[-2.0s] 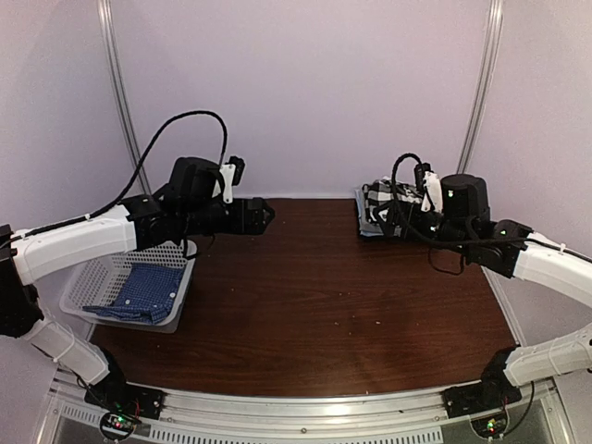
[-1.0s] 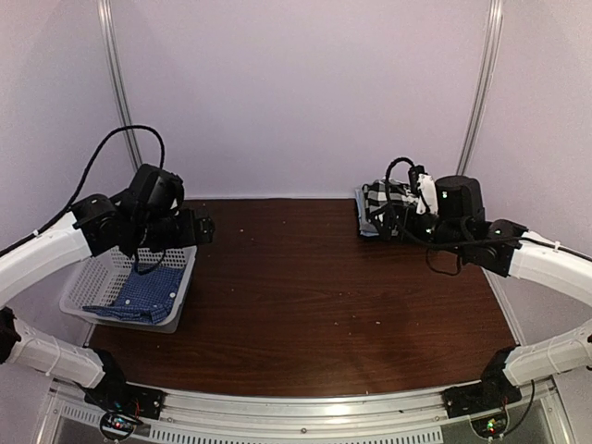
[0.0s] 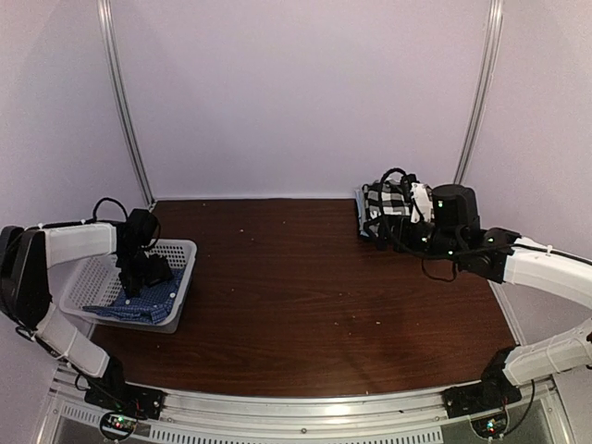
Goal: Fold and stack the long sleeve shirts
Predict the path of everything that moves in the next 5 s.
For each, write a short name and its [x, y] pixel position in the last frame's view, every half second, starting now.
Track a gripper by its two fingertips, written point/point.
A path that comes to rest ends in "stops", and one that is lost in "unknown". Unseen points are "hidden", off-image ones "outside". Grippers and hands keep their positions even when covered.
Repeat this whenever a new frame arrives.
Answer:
blue checked long sleeve shirt: [142, 296] [146, 290] [141, 272] [171, 222] [277, 204] [312, 254] [308, 269] stops
robot's left gripper: [140, 294]/[167, 281] [155, 290]/[155, 290] [139, 244]/[140, 244] [171, 159]/[171, 159] [264, 120]/[265, 120] [308, 195]/[309, 195] [284, 221]/[285, 221] [256, 213]/[280, 214] [260, 258]/[283, 264] [293, 315]/[315, 327] [304, 322]/[306, 324]
robot's right gripper: [364, 226]/[395, 226] [364, 226]/[394, 226] [364, 226]/[394, 226] [361, 214]/[392, 214] [375, 194]/[409, 197] [381, 205]/[415, 207] [365, 252]/[397, 247] [353, 288]/[375, 282] [347, 301]/[364, 296] [347, 301]/[352, 299] [351, 293]/[351, 293]

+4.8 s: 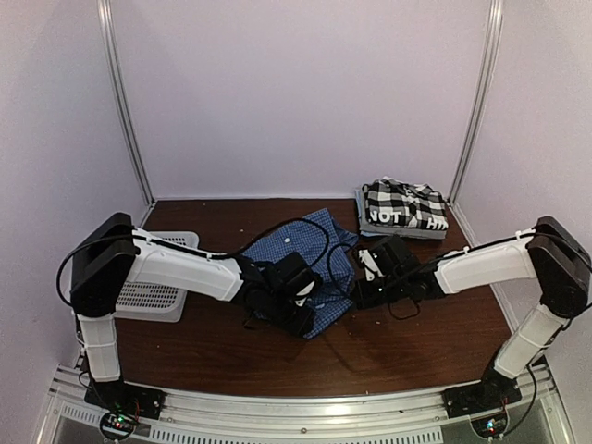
blue checked long sleeve shirt: [305, 273] [318, 265] [346, 260] [336, 270] [320, 282] [319, 286] [319, 286] [319, 286] [317, 281] [322, 273] [322, 267]
robot's left gripper: [298, 322]/[311, 329] [325, 278]/[325, 278] [356, 203]/[356, 204] [265, 176]/[266, 176] [254, 202]/[275, 196] [284, 270]/[306, 269] [301, 301]/[322, 299] [316, 292]/[323, 292] [302, 267]/[302, 267] [206, 236]/[206, 236] [217, 205]/[219, 204]
robot's right gripper: [350, 298]/[350, 298] [358, 246]/[358, 246] [401, 143]/[401, 143] [335, 159]/[335, 159] [327, 198]/[349, 198] [348, 253]/[372, 251] [345, 262]/[369, 260] [333, 264]/[350, 263] [345, 266]/[345, 266] [392, 258]/[392, 258] [394, 257]/[410, 256]

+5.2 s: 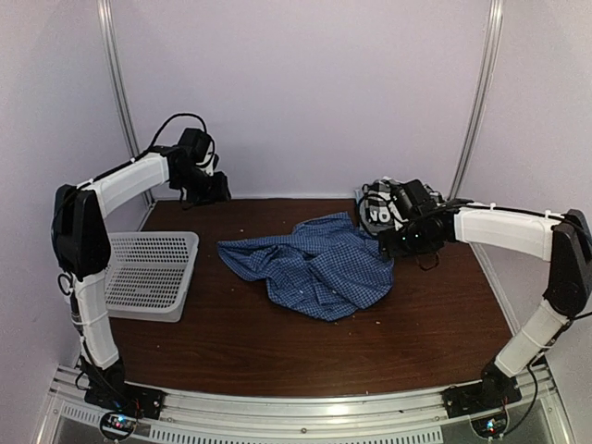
blue checked long sleeve shirt: [320, 265] [320, 265] [320, 265] [320, 265] [320, 265] [320, 265] [320, 265] [318, 264] [294, 260] [297, 258] [309, 259]
robot's left gripper: [216, 202]/[231, 199] [246, 240]/[265, 238] [274, 289]/[293, 288] [278, 304]/[297, 303] [287, 303]/[288, 303] [277, 291]/[286, 291] [268, 285]/[285, 284] [278, 275]/[279, 275] [227, 214]/[227, 214] [225, 214]/[226, 213] [230, 231]/[231, 231]
robot's right gripper: [379, 250]/[405, 246] [334, 278]/[361, 265] [331, 286]/[353, 276] [332, 284]/[351, 275] [336, 282]/[346, 277] [339, 279]/[344, 277] [339, 277]/[344, 276] [341, 277]/[344, 276] [358, 274]/[359, 274] [419, 273]/[419, 273] [413, 241]/[428, 239]

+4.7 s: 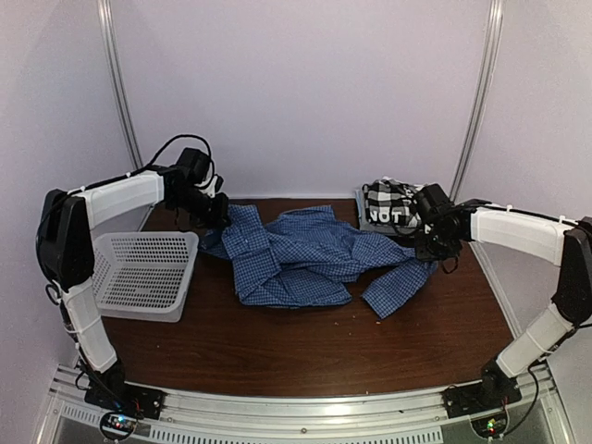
blue checked long sleeve shirt: [309, 258] [309, 260] [309, 261] [309, 261] [309, 261] [309, 262] [308, 264] [307, 266] [307, 266] [302, 277] [301, 293]
robot's left gripper: [229, 224]/[230, 224] [230, 231]/[231, 230] [220, 228]/[238, 226] [227, 283]/[246, 284] [230, 294]/[250, 295] [241, 301]/[241, 301] [237, 306]/[237, 306] [230, 314]/[230, 314] [229, 315]/[229, 315] [220, 323]/[220, 323] [205, 334]/[205, 334]
robot's right gripper: [428, 252]/[430, 252] [379, 245]/[402, 240] [311, 276]/[332, 268] [289, 302]/[309, 292] [288, 302]/[304, 294] [292, 297]/[304, 292] [294, 294]/[310, 289] [289, 296]/[306, 290] [288, 301]/[300, 296] [328, 289]/[328, 289] [393, 356]/[393, 356]

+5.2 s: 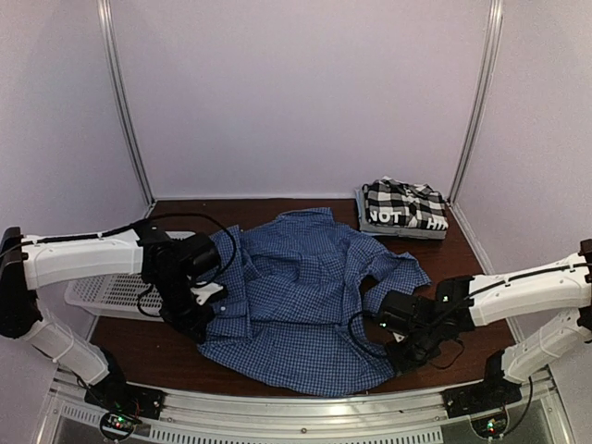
stack of folded shirts with black and white plaid top: [401, 209] [401, 209] [401, 209] [401, 209] [401, 209] [401, 209] [408, 207] [419, 205] [430, 203] stops
robot's left gripper: [202, 342]/[203, 342] [196, 340]/[212, 352] [248, 262]/[263, 264] [240, 257]/[252, 256] [233, 238]/[244, 236] [240, 237]/[253, 236] [251, 268]/[265, 268] [250, 268]/[264, 268] [244, 272]/[258, 272] [240, 291]/[255, 292] [229, 317]/[244, 320]
robot's right gripper: [396, 368]/[396, 368] [367, 301]/[387, 298] [336, 243]/[349, 243] [356, 258]/[367, 258] [365, 241]/[379, 242] [346, 216]/[362, 217] [344, 222]/[357, 224] [374, 215]/[386, 218] [350, 215]/[362, 217] [333, 222]/[344, 223] [339, 217]/[349, 219]

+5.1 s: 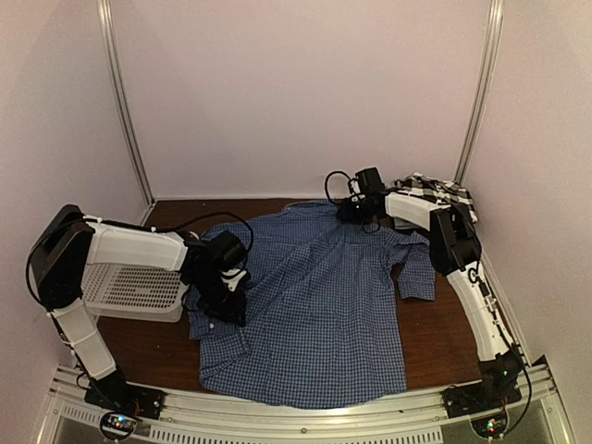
robot's left gripper: [229, 321]/[244, 325] [235, 258]/[251, 258] [236, 258]/[250, 259] [218, 252]/[231, 253] [218, 252]/[231, 254] [221, 253]/[235, 255] [223, 251]/[238, 252] [219, 253]/[233, 254] [220, 244]/[237, 245] [253, 235]/[271, 239] [243, 302]/[260, 307]
robot's right gripper: [340, 216]/[350, 218] [335, 215]/[351, 217] [325, 227]/[344, 227] [351, 299]/[371, 298] [365, 299]/[386, 299] [358, 311]/[382, 307] [345, 357]/[366, 347] [363, 381]/[385, 368] [361, 335]/[389, 328] [426, 272]/[448, 281] [434, 272]/[454, 283]

